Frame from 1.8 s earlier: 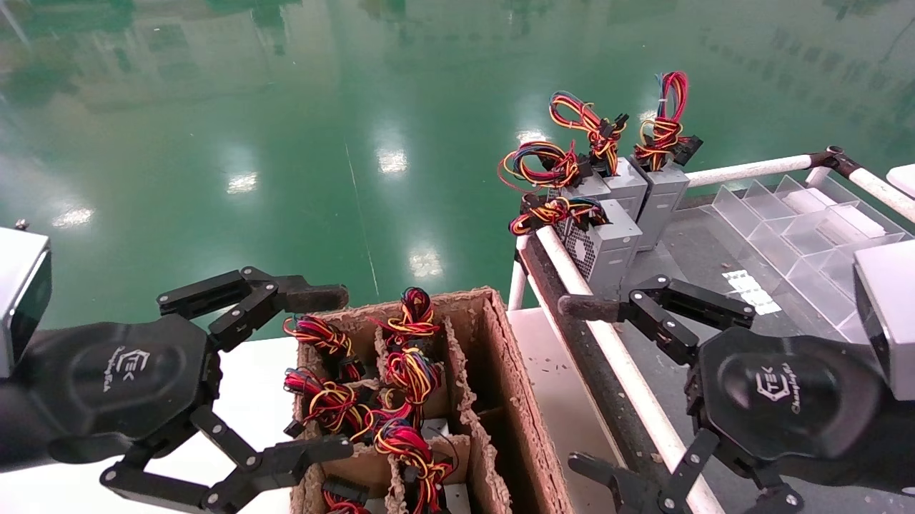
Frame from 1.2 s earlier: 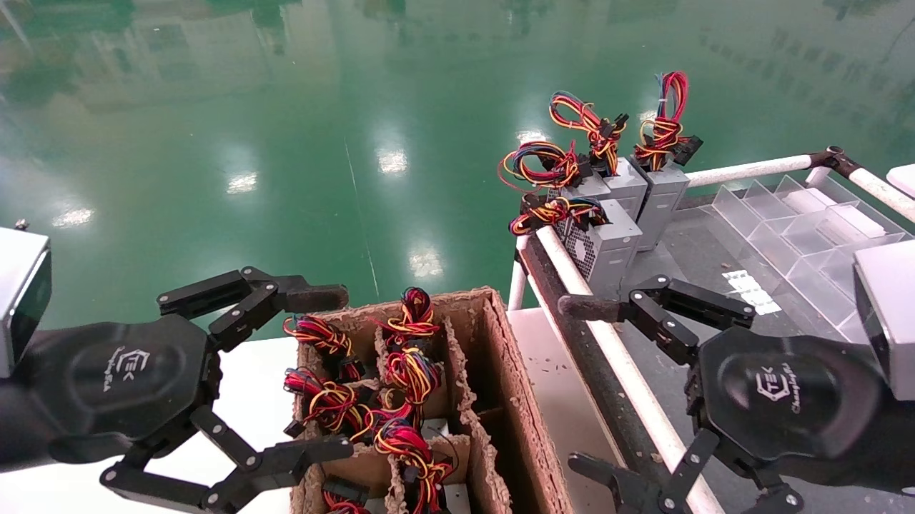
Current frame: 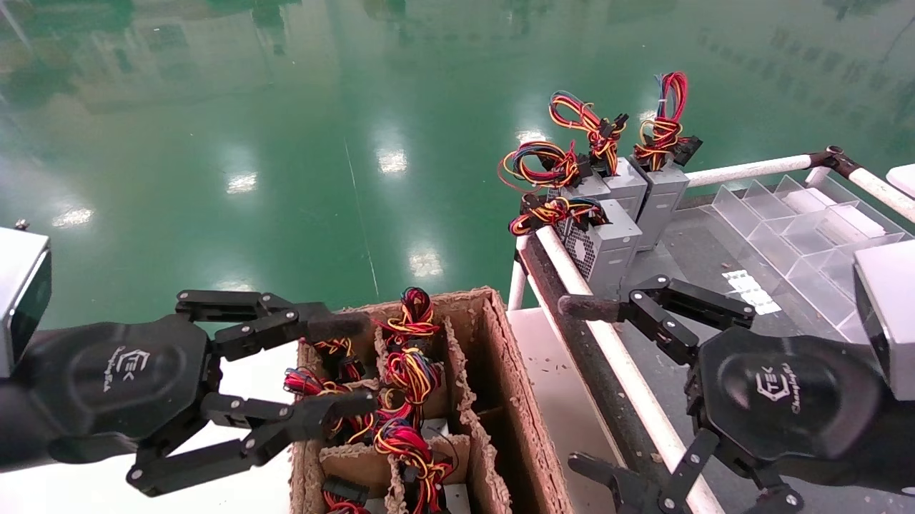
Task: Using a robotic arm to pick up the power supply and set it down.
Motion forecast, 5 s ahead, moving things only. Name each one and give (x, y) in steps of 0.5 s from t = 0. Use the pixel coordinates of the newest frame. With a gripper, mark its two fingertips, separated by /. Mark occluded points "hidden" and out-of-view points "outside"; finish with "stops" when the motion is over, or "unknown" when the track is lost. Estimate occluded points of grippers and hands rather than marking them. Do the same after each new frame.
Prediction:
robot's left gripper: (367, 410)/(367, 320) (376, 377)/(375, 346) (377, 365)/(377, 357) (376, 372)/(376, 350) (370, 401)/(370, 326) (354, 435)/(355, 303) (345, 448)/(348, 295) stops
robot's right gripper: (551, 464)/(560, 335) (551, 464)/(560, 335) (551, 464)/(559, 336) (547, 449)/(559, 336) (528, 433)/(544, 344) (474, 458)/(492, 375) (418, 501)/(434, 419) (396, 511)/(410, 432) (395, 499)/(407, 437) (398, 480)/(404, 451) (397, 461)/(398, 453)

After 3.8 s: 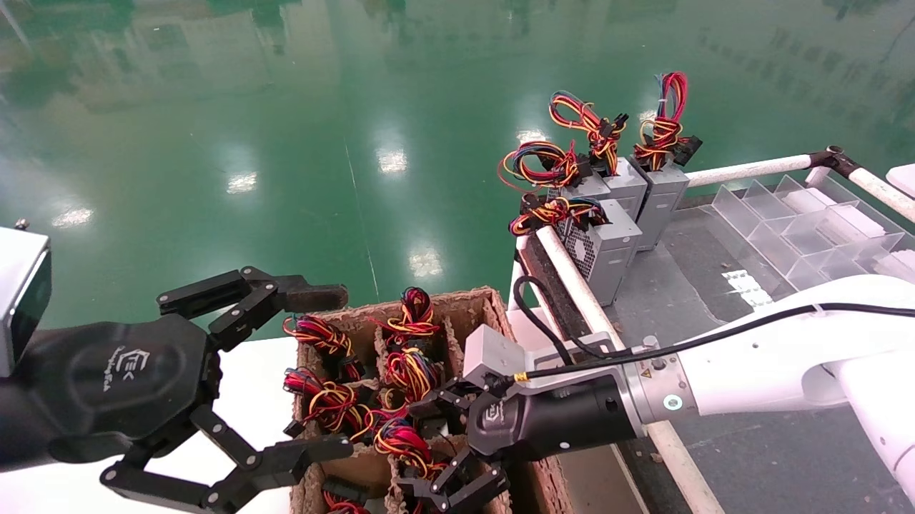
grey power supply with coloured cables: (427, 483) (427, 483) (427, 483) (427, 479) (431, 440) (474, 334) (639, 268) (702, 278) (694, 271) (676, 256) (665, 237)
robot's right gripper: (395, 505)/(409, 434) (397, 488)/(406, 445) (397, 468)/(400, 454) (394, 441)/(395, 437) (396, 362)/(397, 358) (483, 217)/(485, 213) (663, 149)/(665, 146) (730, 167)/(732, 165) (698, 176)/(700, 174) (688, 158)/(690, 156) (699, 132)/(702, 131)

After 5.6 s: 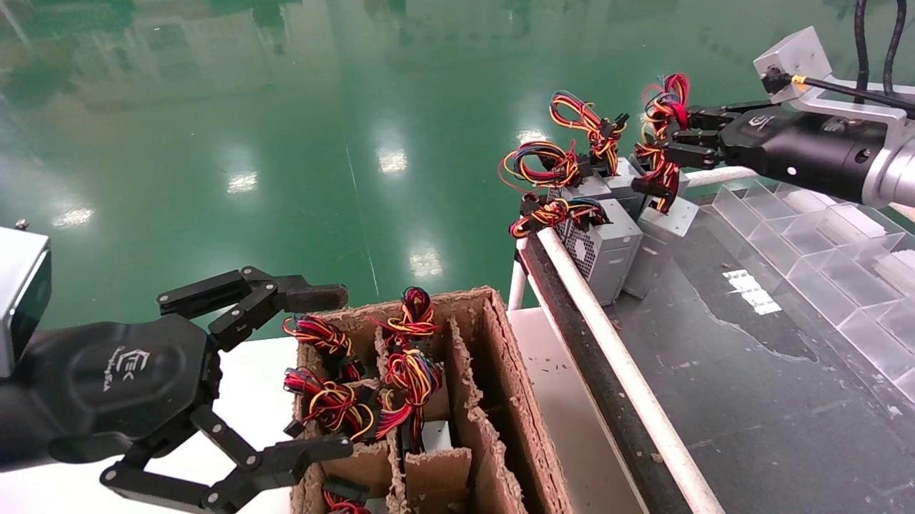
grey power supply with coloured cables: (658, 213) (664, 233) (668, 248) (663, 213) (653, 213) (653, 215) (653, 218) (650, 220) stops
robot's right gripper: (665, 129)/(667, 127) (671, 142)/(673, 140) (683, 138)/(685, 137) (662, 126)/(664, 124) (642, 122)/(644, 120) (634, 131)/(636, 129) (634, 134)/(636, 132) (638, 144)/(649, 135) (633, 82)/(664, 56) (630, 109)/(670, 66) (613, 173)/(647, 117)

